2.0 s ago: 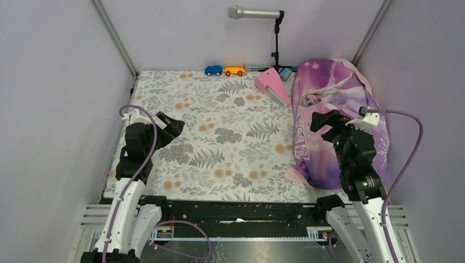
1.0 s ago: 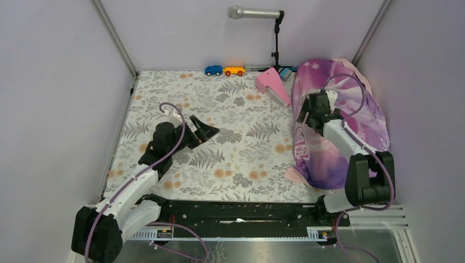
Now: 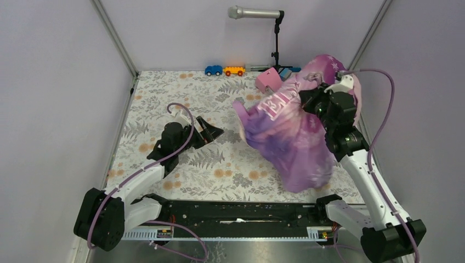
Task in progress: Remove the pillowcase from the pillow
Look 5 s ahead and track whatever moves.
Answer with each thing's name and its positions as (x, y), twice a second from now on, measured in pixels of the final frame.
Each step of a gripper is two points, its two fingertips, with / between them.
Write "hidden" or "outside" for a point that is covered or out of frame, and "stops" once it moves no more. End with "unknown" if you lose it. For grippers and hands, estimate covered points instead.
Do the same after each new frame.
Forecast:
pink and purple pillowcase: (299, 126) (228, 131) (227, 133) (231, 137) (218, 146) (235, 142) (256, 133) (253, 133) (257, 134) (265, 128) (262, 113)
robot's left gripper: (211, 137)/(223, 130) (192, 133)/(207, 125) (176, 135)/(192, 123) (151, 124)/(167, 107) (161, 111)/(181, 99) (217, 124)/(238, 127) (253, 146)/(273, 163) (243, 165)/(259, 177) (255, 172)/(255, 172) (276, 151)/(277, 151) (201, 102)/(202, 95)
robot's right gripper: (300, 91)/(300, 91) (244, 88)/(263, 86) (265, 101)/(286, 102) (277, 123)/(294, 132) (271, 131)/(272, 131) (293, 103)/(294, 104) (301, 97)/(302, 98) (303, 99)/(304, 100) (307, 102)/(308, 103) (323, 88)/(324, 89) (280, 46)/(303, 52)

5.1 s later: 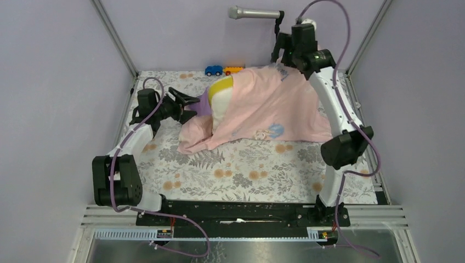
white pillow with yellow band: (256, 99) (251, 104) (259, 100) (261, 93) (254, 86) (254, 86) (254, 86) (254, 93) (256, 104) (259, 110) (262, 113)
pink and purple pillowcase: (262, 111) (257, 116) (263, 113) (268, 106) (256, 97) (263, 92) (263, 92) (265, 99) (270, 110) (275, 117) (278, 121)
robot's left gripper: (197, 111)/(200, 99) (178, 100)/(188, 87) (206, 114)/(217, 106) (213, 113)/(223, 103) (193, 117)/(206, 105) (199, 129)/(213, 119) (202, 131)/(216, 122) (193, 126)/(207, 117) (194, 127)/(207, 118) (212, 131)/(225, 124) (216, 128)/(227, 121)
robot's right gripper: (274, 57)/(296, 61) (273, 82)/(294, 84) (272, 80)/(292, 82) (273, 76)/(294, 74) (260, 103)/(276, 104) (249, 118)/(266, 120) (254, 114)/(270, 114) (277, 122)/(277, 122) (289, 119)/(309, 123) (260, 124)/(279, 124) (233, 135)/(248, 133)

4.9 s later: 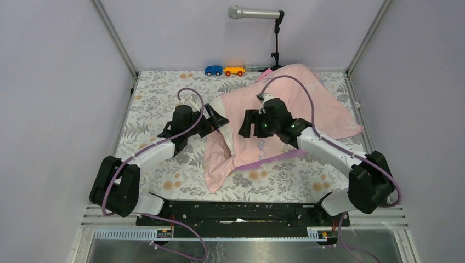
white pillow with yellow band: (262, 113) (262, 113) (262, 113) (262, 113) (259, 111) (249, 112) (244, 113) (238, 111) (235, 111) (230, 113) (222, 115)
pink and purple pillowcase: (278, 121) (278, 121) (280, 121) (281, 119) (281, 118) (272, 119) (269, 122) (271, 118) (265, 117) (270, 124) (276, 132)
pink wedge-shaped toy: (267, 81) (267, 81) (267, 81) (267, 81) (267, 81) hidden hidden hidden hidden hidden (255, 79)
robot's left gripper: (217, 127)/(228, 120) (209, 134)/(219, 124) (213, 134)/(222, 125) (227, 135)/(233, 129) (227, 124)/(228, 124) (214, 116)/(215, 116) (213, 116)/(214, 116) (206, 106)/(206, 106) (204, 106)/(204, 106) (206, 108)/(206, 108) (190, 109)/(190, 109)
robot's right gripper: (239, 133)/(254, 132) (233, 144)/(245, 139) (244, 139)/(244, 139) (246, 140)/(246, 140) (260, 142)/(260, 142) (259, 144)/(267, 142) (241, 158)/(257, 150) (266, 147)/(286, 146) (250, 120)/(270, 117) (230, 100)/(248, 97) (271, 100)/(286, 101)

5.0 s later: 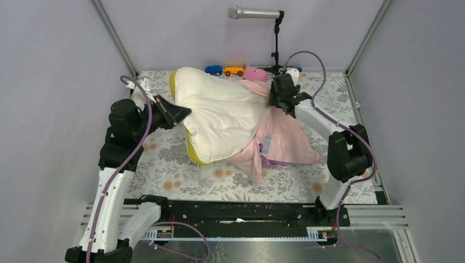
white pillow with yellow band: (222, 116) (220, 119) (222, 126) (217, 135) (216, 136) (216, 138) (216, 138) (216, 138) (216, 131) (216, 130) (213, 136)
pink and purple pillowcase: (277, 133) (272, 136) (272, 137) (270, 136) (270, 135) (268, 131) (267, 131) (268, 131) (266, 131) (263, 132) (267, 133)
robot's left gripper: (189, 109)/(190, 108) (188, 109)/(193, 107) (184, 115)/(207, 110) (176, 107)/(200, 100) (209, 140)/(230, 139) (221, 149)/(240, 157) (225, 148)/(240, 155) (232, 147)/(233, 148) (215, 139)/(216, 139) (197, 133)/(198, 133) (182, 134)/(186, 131)
robot's right gripper: (274, 100)/(288, 102) (265, 102)/(284, 102) (250, 121)/(269, 118) (244, 147)/(263, 142) (241, 153)/(256, 150) (268, 142)/(268, 142) (271, 143)/(271, 143) (253, 151)/(268, 149) (272, 142)/(272, 142) (286, 132)/(286, 132) (290, 134)/(290, 134)

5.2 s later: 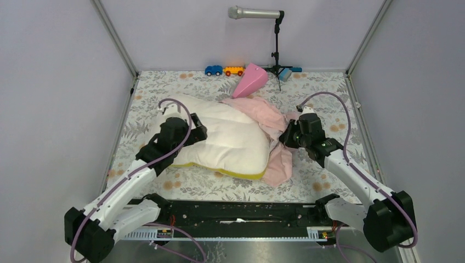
white pillow with yellow band: (212, 138) (206, 134) (199, 129) (189, 123) (168, 114) (166, 108) (167, 96) (182, 94) stops
pink and purple pillowcase: (269, 134) (266, 135) (262, 136) (263, 134) (289, 115) (308, 103) (293, 109) stops
robot's left gripper: (186, 134)/(205, 128) (241, 140)/(261, 150) (245, 153)/(257, 159) (201, 137)/(202, 137) (179, 129)/(180, 129) (183, 120)/(183, 119) (198, 91)/(199, 91) (203, 74)/(220, 66) (182, 102)/(201, 97) (161, 125)/(182, 120) (153, 128)/(172, 122)
robot's right gripper: (280, 138)/(281, 138) (269, 140)/(286, 142) (269, 141)/(283, 143) (288, 132)/(289, 132) (326, 91)/(327, 92) (333, 53)/(335, 54) (288, 69)/(308, 76) (290, 82)/(309, 88) (290, 107)/(309, 110) (299, 123)/(319, 126) (305, 125)/(324, 129)

